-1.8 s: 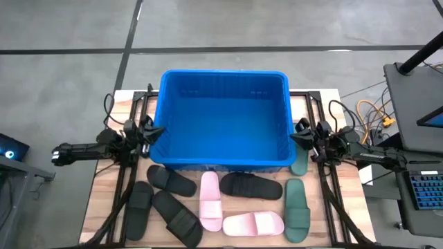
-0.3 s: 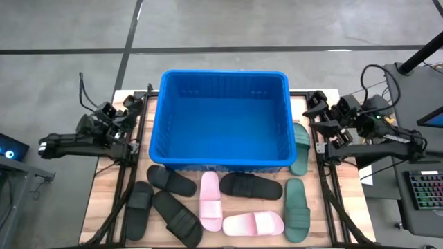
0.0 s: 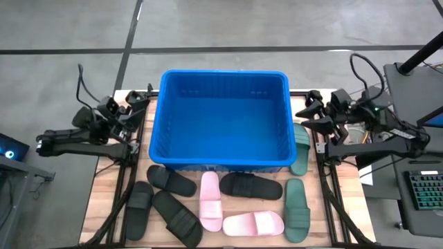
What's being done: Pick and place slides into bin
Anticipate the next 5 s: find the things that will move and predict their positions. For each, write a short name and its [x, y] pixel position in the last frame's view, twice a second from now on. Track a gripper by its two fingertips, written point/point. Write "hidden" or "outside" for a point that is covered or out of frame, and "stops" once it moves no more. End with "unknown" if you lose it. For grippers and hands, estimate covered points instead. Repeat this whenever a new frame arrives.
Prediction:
robot's right gripper: [298, 123]/[294, 116] [296, 127]/[291, 123] [270, 144]/[269, 141] [251, 171]/[253, 169] [248, 183]/[252, 180] [248, 188]/[253, 184] [246, 193]/[251, 190] [249, 195]/[254, 192] [249, 197]/[255, 194] [252, 194]/[258, 193] [250, 193]/[256, 193]

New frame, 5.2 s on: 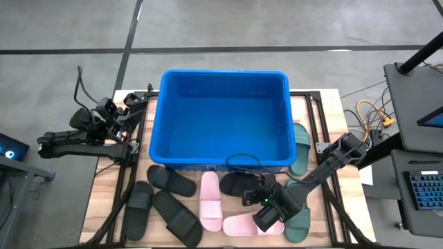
robot's right gripper: [249, 191]/[255, 191] [248, 190]/[255, 190] [246, 192]/[252, 191] [245, 189]/[251, 189] [245, 189]/[251, 189] [244, 189]/[249, 189] [243, 189]/[247, 189] stops

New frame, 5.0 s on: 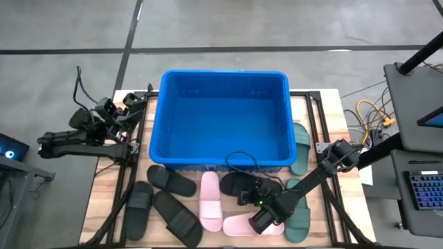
black slide sandal: [251, 186] [251, 187] [251, 187] [251, 188] [250, 189] [250, 189] [250, 188] [248, 187] [244, 184] [242, 178] [240, 172]
robot's right gripper: [244, 190]/[245, 190] [244, 190]/[244, 190] [241, 192]/[242, 192] [240, 193]/[240, 193] [239, 193]/[239, 193] [238, 193]/[238, 193] [239, 191]/[239, 191] [237, 191]/[237, 191] [233, 187]/[234, 187] [231, 184]/[231, 183] [229, 176]/[229, 176]

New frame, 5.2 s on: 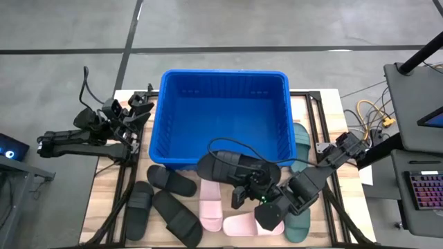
black slide sandal: [239, 169] [237, 160] [236, 150] [237, 139] [239, 131] [240, 124] [240, 118] [240, 118] [239, 120] [237, 121] [234, 123]
robot's left gripper: [163, 107]/[161, 115] [163, 107]/[161, 115] [163, 107]/[160, 115] [163, 107]/[161, 116] [165, 108]/[162, 116] [165, 108]/[163, 117] [168, 111]/[167, 119] [179, 115]/[179, 124] [190, 121]/[190, 131] [195, 119]/[195, 125] [195, 117]/[195, 121]
robot's right gripper: [228, 174]/[229, 174] [227, 167]/[227, 166] [225, 157]/[225, 156] [226, 142]/[226, 142] [226, 135]/[227, 135] [227, 126]/[227, 125] [227, 119]/[227, 119] [226, 121]/[226, 120] [225, 122]/[225, 122] [223, 124]/[223, 124] [220, 128]/[221, 127]

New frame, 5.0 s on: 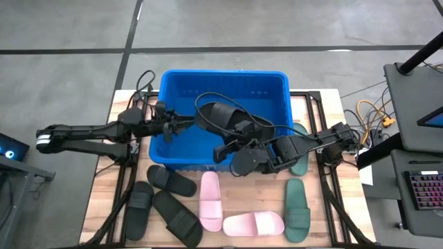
black slide sandal: [234, 123] [233, 124] [232, 124] [231, 124] [231, 125] [230, 126] [229, 127] [227, 123] [226, 125] [226, 130] [227, 133]
robot's right gripper: [220, 128]/[221, 127] [219, 130]/[219, 129] [218, 129]/[218, 129] [217, 129]/[218, 129] [216, 131]/[217, 130] [216, 131]/[217, 130] [215, 132]/[218, 130] [221, 132]/[223, 130] [227, 127]/[229, 124] [224, 127]/[227, 121] [231, 124]/[234, 112]

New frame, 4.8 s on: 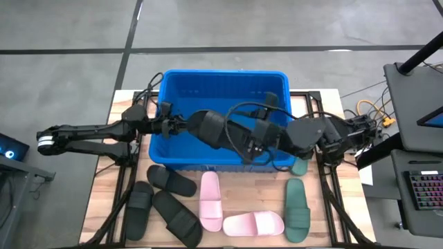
black slide sandal: [226, 133] [229, 134] [231, 136] [232, 138] [235, 141] [235, 142] [235, 144] [233, 147] stops
robot's left gripper: [198, 124]/[198, 124] [202, 125]/[201, 125] [203, 125]/[203, 125] [204, 126]/[204, 126] [208, 129]/[208, 129] [209, 129]/[209, 129] [209, 130]/[209, 130] [208, 132]/[208, 132] stops
robot's right gripper: [228, 122]/[232, 111] [232, 129]/[234, 117] [236, 134]/[237, 123] [239, 143]/[238, 132] [240, 146]/[239, 135] [243, 148]/[240, 138] [238, 150]/[235, 141] [234, 148]/[231, 140] [229, 148]/[226, 140] [224, 146]/[222, 139] [224, 144]/[222, 139]

